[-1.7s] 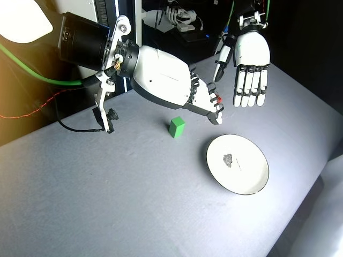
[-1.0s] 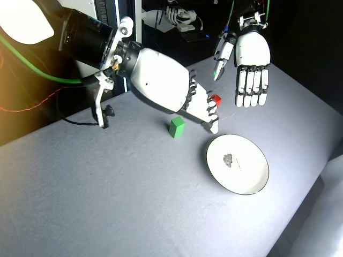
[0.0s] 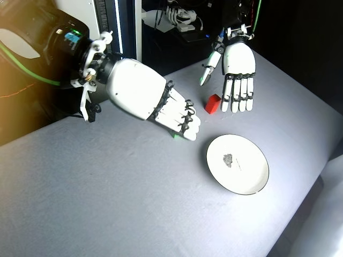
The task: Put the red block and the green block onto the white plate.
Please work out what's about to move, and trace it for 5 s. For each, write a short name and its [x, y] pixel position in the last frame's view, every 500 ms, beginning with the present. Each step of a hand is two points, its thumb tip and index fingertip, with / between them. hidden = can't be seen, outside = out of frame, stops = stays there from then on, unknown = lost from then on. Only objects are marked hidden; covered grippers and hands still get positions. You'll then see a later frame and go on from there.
left robot hand: [161, 104]/[195, 116] [163, 112]/[196, 132] [172, 112]/[204, 135] [176, 112]/[208, 136] [174, 117]/[205, 143] [174, 119]/[203, 143] [174, 120]/[201, 142] [174, 121]/[198, 142] [174, 121]/[196, 140] [175, 122]/[191, 137] [175, 123]/[187, 133]
right robot hand: [201, 85]/[223, 111] [200, 89]/[220, 114] [200, 92]/[220, 115] [201, 93]/[220, 117] [202, 95]/[221, 118] [203, 96]/[221, 118] [204, 96]/[221, 118] [205, 97]/[221, 117] [207, 97]/[221, 117] [210, 98]/[220, 115] [214, 98]/[219, 110]

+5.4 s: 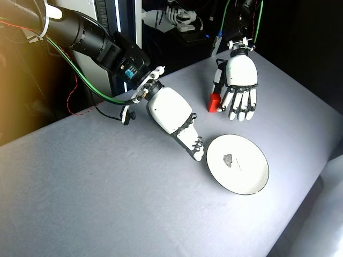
red block: [214, 103] [218, 105] [226, 109] [233, 122] [245, 137] [253, 142] [252, 147] [249, 160] stops
green block: hidden hidden [196, 123] hidden hidden hidden hidden [234, 146] [234, 146] hidden hidden
left robot hand: [176, 122]/[187, 133] [183, 120]/[196, 131] [195, 121]/[211, 132] [207, 138]/[223, 150] [215, 150]/[232, 163] [214, 151]/[232, 164] [212, 150]/[237, 169] [211, 147]/[244, 171] [215, 147]/[255, 173] [215, 145]/[256, 163] [208, 137]/[241, 144]
right robot hand: [215, 98]/[219, 110] [218, 99]/[223, 111] [226, 103]/[232, 117] [234, 116]/[240, 130] [245, 129]/[251, 145] [252, 134]/[260, 150] [250, 135]/[262, 153] [243, 137]/[269, 161] [229, 121]/[258, 149] [213, 90]/[233, 120] [205, 72]/[214, 99]

